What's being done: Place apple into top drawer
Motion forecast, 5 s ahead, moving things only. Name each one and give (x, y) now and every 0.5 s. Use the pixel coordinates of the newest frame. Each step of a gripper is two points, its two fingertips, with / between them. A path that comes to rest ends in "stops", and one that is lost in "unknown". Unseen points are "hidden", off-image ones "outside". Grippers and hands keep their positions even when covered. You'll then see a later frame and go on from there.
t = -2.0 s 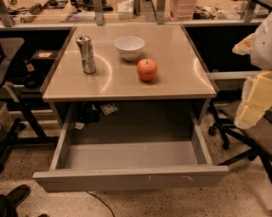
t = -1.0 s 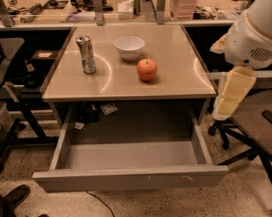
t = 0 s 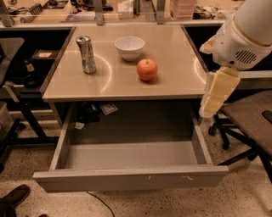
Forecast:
robot gripper with yellow fingers: (204, 114)/(201, 49) (184, 106)/(188, 46) (165, 97)/(175, 42) (161, 95)/(172, 42) (158, 93)/(170, 43) (155, 91)/(168, 44) (152, 88)/(167, 45) (149, 87)/(164, 47) (145, 86)/(159, 49) (142, 85)/(155, 50) (141, 85)/(153, 50)

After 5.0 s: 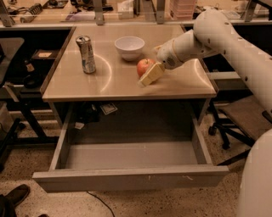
red apple: (147, 70) (147, 70) (147, 70) (146, 70) (146, 70) (149, 71) (154, 73) (158, 82) (159, 96) (156, 107) (154, 118)
robot gripper with yellow fingers: (141, 85)/(153, 50) (140, 83)/(150, 54) (140, 81)/(147, 58) (139, 79)/(144, 61) (139, 79)/(143, 62) (142, 81)/(147, 63) (146, 83)/(151, 64) (148, 92)/(155, 72) (147, 108)/(156, 85) (145, 118)/(154, 97) (142, 129)/(152, 108)

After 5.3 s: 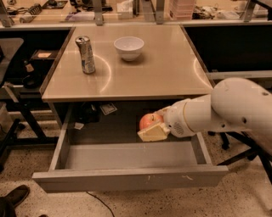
red apple: (152, 126) (149, 133) (144, 137) (138, 139) (132, 141) (126, 143) (123, 144) (122, 144) (121, 144) (121, 144) (122, 146)
robot gripper with yellow fingers: (140, 136)/(150, 116) (137, 142)/(147, 123) (133, 146)/(142, 128) (128, 148)/(136, 130) (123, 150)/(130, 133) (118, 152)/(125, 135) (115, 153)/(122, 135) (114, 153)/(121, 135) (113, 153)/(121, 135) (113, 156)/(124, 133) (112, 163)/(132, 125)

